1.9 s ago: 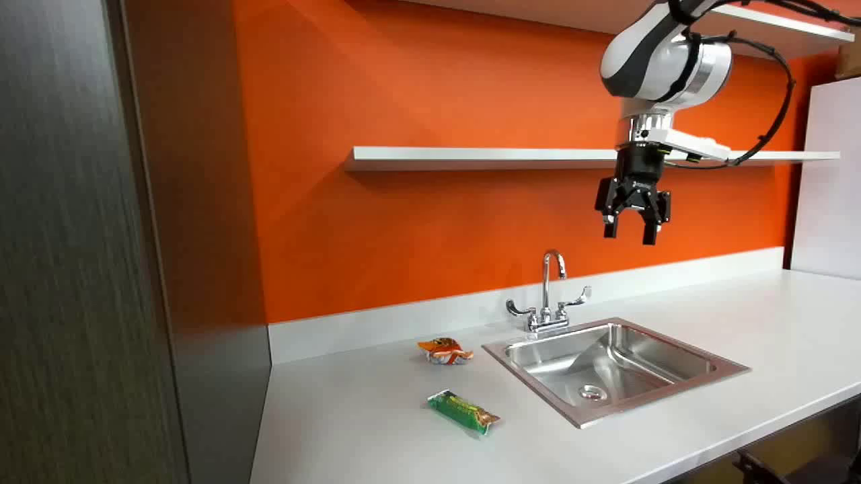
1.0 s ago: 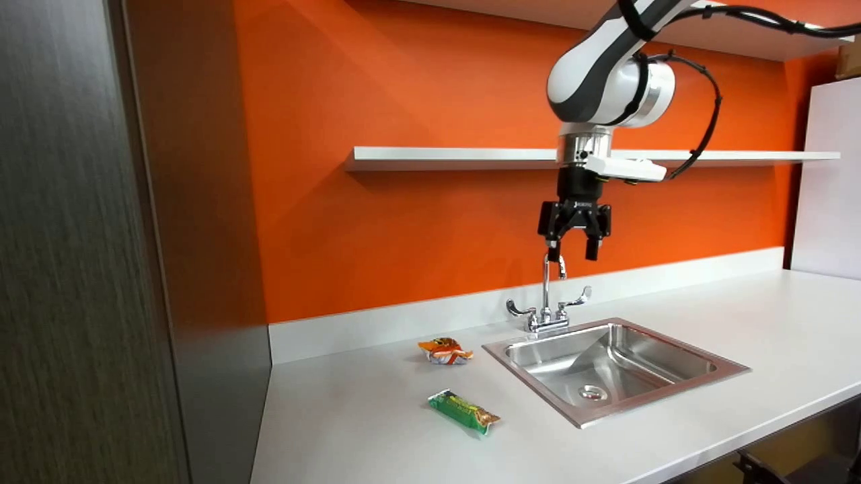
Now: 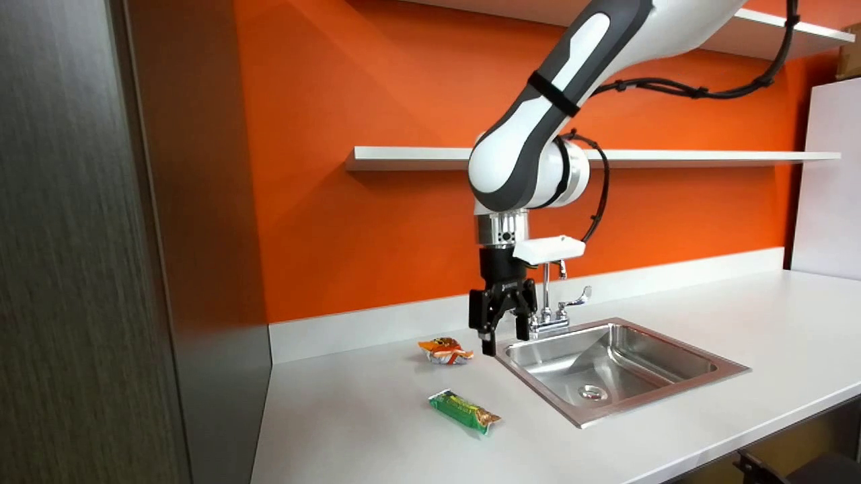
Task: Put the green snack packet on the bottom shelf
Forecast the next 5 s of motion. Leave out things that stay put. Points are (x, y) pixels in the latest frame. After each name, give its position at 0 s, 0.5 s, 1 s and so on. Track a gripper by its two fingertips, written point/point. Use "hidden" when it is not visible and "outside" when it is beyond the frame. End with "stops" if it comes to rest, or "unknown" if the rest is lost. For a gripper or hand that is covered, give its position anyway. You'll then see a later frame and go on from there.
green snack packet: (463, 413) (463, 413) (463, 413) (463, 413) (463, 413) (463, 413) (463, 413) (463, 413) (462, 407) (461, 392) (459, 376)
gripper: (521, 338)/(492, 352) (503, 369)/(474, 385) (486, 378)/(457, 394) (478, 387)/(449, 403) (479, 389)/(451, 406) (483, 393)/(455, 411) (482, 396)/(455, 415) (479, 400)/(452, 419) (474, 409)/(454, 423) (467, 409)/(455, 418) (466, 385)/(452, 392)

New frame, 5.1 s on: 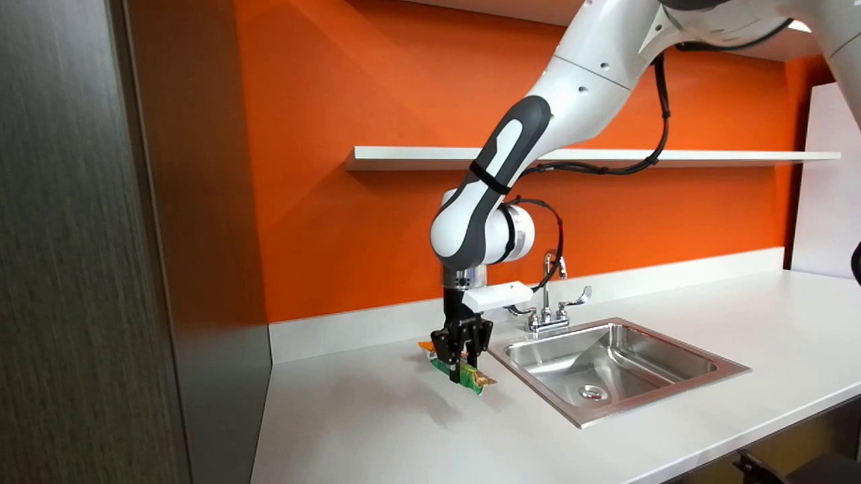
green snack packet: (459, 372) (481, 322) (500, 263) (500, 204) (489, 145) (468, 117) (455, 118) (446, 128) (438, 137) stops
gripper: (470, 375)/(456, 381) (496, 335)/(481, 339) (513, 272)/(497, 273) (515, 208)/(498, 206) (499, 151)/(482, 147) (476, 118)/(459, 114) (461, 129)/(445, 128) (452, 134)/(436, 133) (443, 141)/(428, 140) (453, 144)/(427, 144) (462, 129)/(428, 127)

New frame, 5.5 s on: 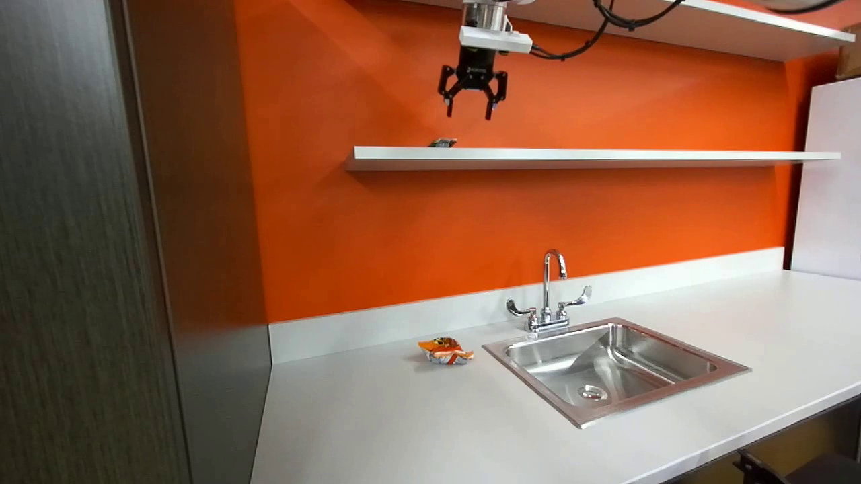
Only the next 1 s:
gripper: (487, 119)/(452, 116) (521, 130)/(485, 125) (577, 185)/(541, 183)

